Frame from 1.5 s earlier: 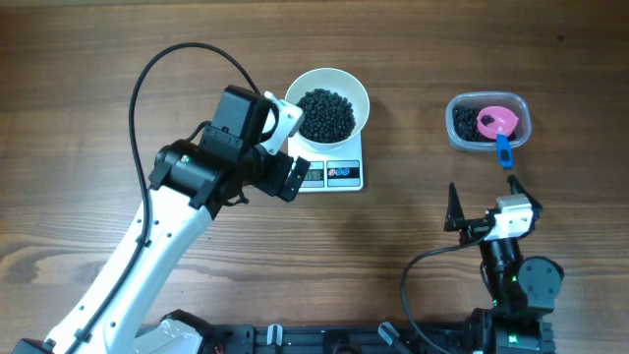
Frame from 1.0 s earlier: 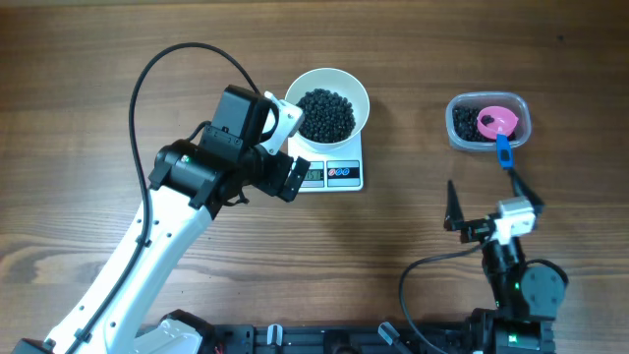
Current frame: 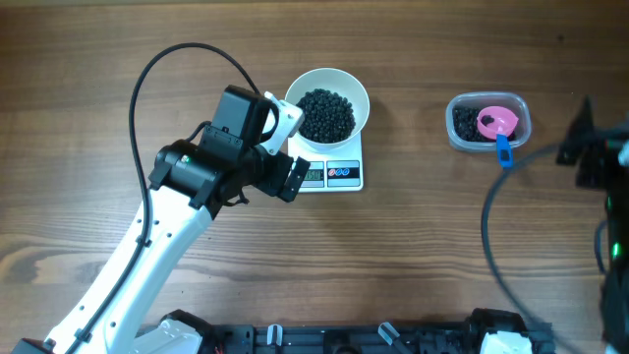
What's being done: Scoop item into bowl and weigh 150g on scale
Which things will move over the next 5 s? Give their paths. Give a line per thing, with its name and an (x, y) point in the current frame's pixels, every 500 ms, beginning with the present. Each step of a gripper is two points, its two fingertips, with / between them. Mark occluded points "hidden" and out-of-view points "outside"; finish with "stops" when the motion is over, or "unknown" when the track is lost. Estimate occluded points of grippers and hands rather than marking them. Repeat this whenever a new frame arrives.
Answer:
right gripper: (588, 97)/(627, 100) (566, 107)/(604, 102) (545, 117)/(580, 103) (551, 169)/(562, 125) (549, 188)/(555, 139) (526, 190)/(545, 150) (478, 181)/(527, 162) (457, 177)/(515, 170) (456, 178)/(513, 174) stops

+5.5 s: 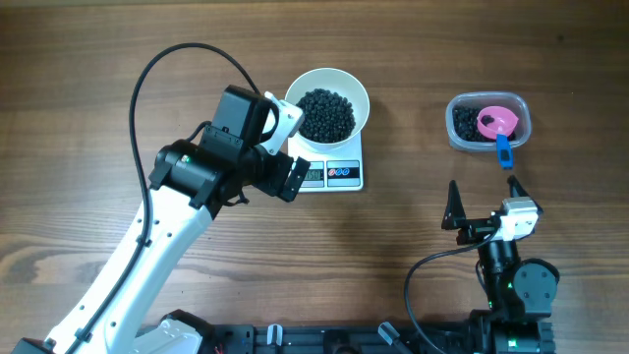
left gripper: (263, 124)/(307, 160) (263, 124)/(307, 160) (263, 124)/(307, 161) (263, 125)/(307, 161) (253, 127)/(297, 161) (212, 128)/(261, 150) (191, 155)/(245, 165) (187, 177)/(240, 183) (178, 184)/(228, 186) stops

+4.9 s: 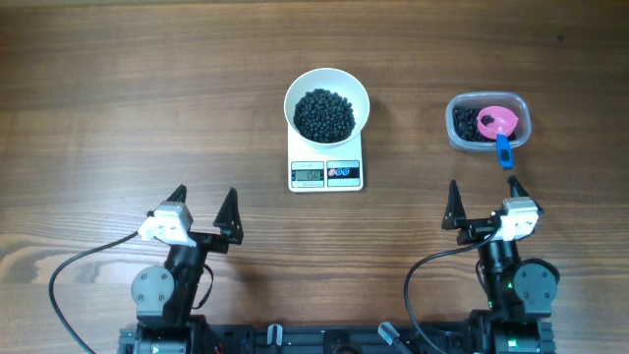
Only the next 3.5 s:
left gripper: (183, 185)/(233, 188) (168, 187)/(220, 184) stops

